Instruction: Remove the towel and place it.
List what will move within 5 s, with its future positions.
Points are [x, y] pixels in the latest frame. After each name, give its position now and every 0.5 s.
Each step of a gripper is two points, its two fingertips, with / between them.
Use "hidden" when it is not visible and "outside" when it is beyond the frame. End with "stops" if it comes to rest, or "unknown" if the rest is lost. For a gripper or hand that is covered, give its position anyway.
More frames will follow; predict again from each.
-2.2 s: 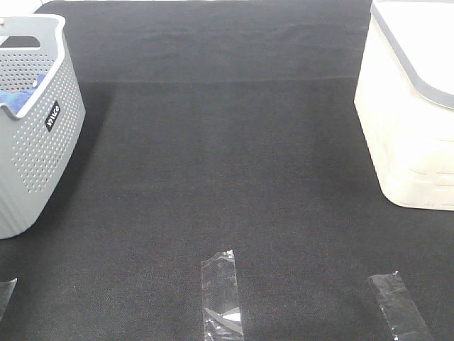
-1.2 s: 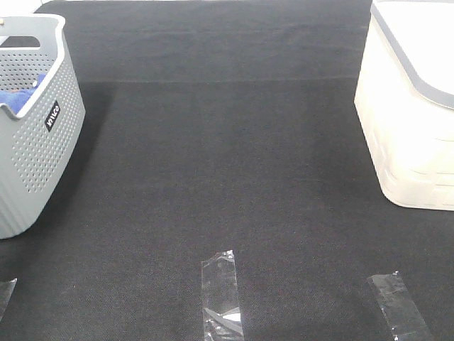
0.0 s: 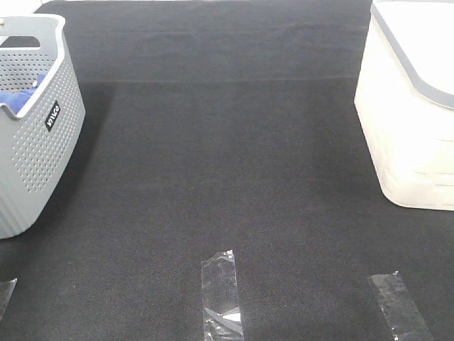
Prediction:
grey-purple towel: hidden hidden hidden hidden hidden hidden [26, 47] [64, 43] [100, 42] [129, 50] [148, 59]
right gripper: outside outside outside outside outside outside outside outside outside [326, 98]/[327, 107] [271, 66]/[272, 77]

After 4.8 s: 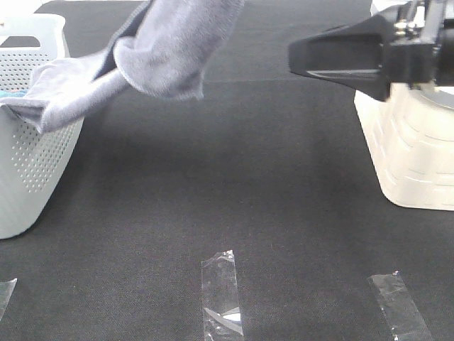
grey-purple towel: [145, 57] [151, 61] [157, 65] [216, 144] [232, 140] [229, 139] stops
right gripper: [289, 55]/[291, 67] [243, 82]/[244, 93] [196, 109]/[198, 119] [189, 91]/[193, 101] [223, 132]/[234, 136] [236, 132]/[249, 137] [248, 131]/[260, 135] [247, 131]/[260, 136] [243, 158]/[255, 158] [238, 168]/[250, 167] [240, 159]/[252, 160]

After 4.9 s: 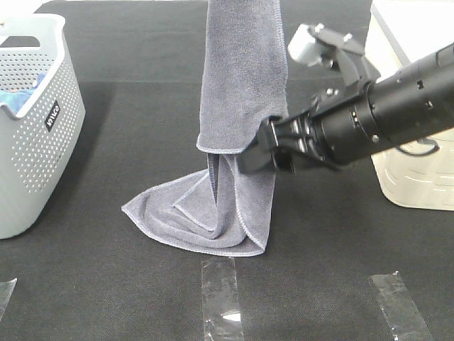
grey-purple towel: [230, 137] [229, 136] [230, 135] [231, 134] [224, 136] [223, 136] [240, 141] [248, 145] [246, 146] [245, 146] [251, 133]
right gripper: [239, 163]/[251, 163] [247, 132]/[256, 136] [256, 112]/[262, 118] [266, 104]/[271, 109] [268, 97]/[272, 105] [266, 104]/[272, 112] [272, 151]/[282, 155] [280, 169]/[291, 173] [279, 171]/[289, 175] [289, 165]/[295, 172] [317, 152]/[322, 159]

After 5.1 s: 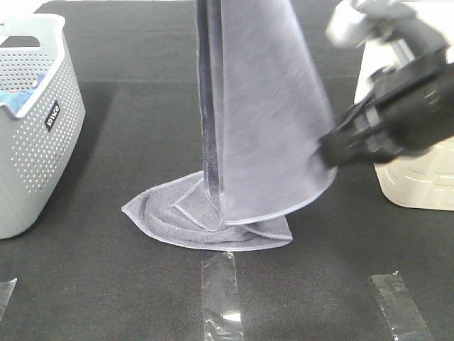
grey-purple towel: [252, 131] [261, 117] [242, 89] [228, 67] [245, 47] [238, 50] [231, 53] [231, 68] [242, 111] [237, 166] [233, 196]
left gripper: outside outside outside outside outside outside outside [104, 51]/[111, 49] [106, 124]/[113, 122] [74, 240]/[81, 238] outside
right gripper: [321, 150]/[326, 157] [351, 34]/[356, 38] outside outside outside outside outside [348, 9]/[355, 10] [360, 80]/[368, 82] [392, 192]/[401, 195] [409, 252]/[421, 259]

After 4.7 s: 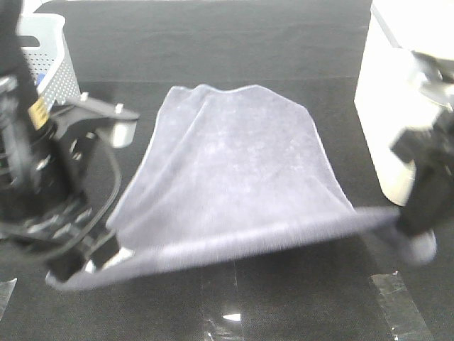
grey-purple towel: [234, 185] [233, 202] [232, 219] [231, 233] stops
left gripper: [59, 279]/[67, 278] outside outside outside outside [45, 229]/[104, 220] [93, 149]/[144, 147] [137, 92]/[181, 96] [140, 93]/[181, 94] [119, 106]/[157, 104] [129, 121]/[160, 119]
right gripper: [404, 230]/[414, 234] [411, 263]/[425, 272] [417, 295]/[437, 309] [420, 319]/[448, 337] [402, 270]/[442, 284] [362, 131]/[408, 139] [327, 82]/[365, 86] [297, 61]/[329, 60] [284, 85]/[312, 84] [280, 91]/[307, 91] [280, 92]/[307, 91]

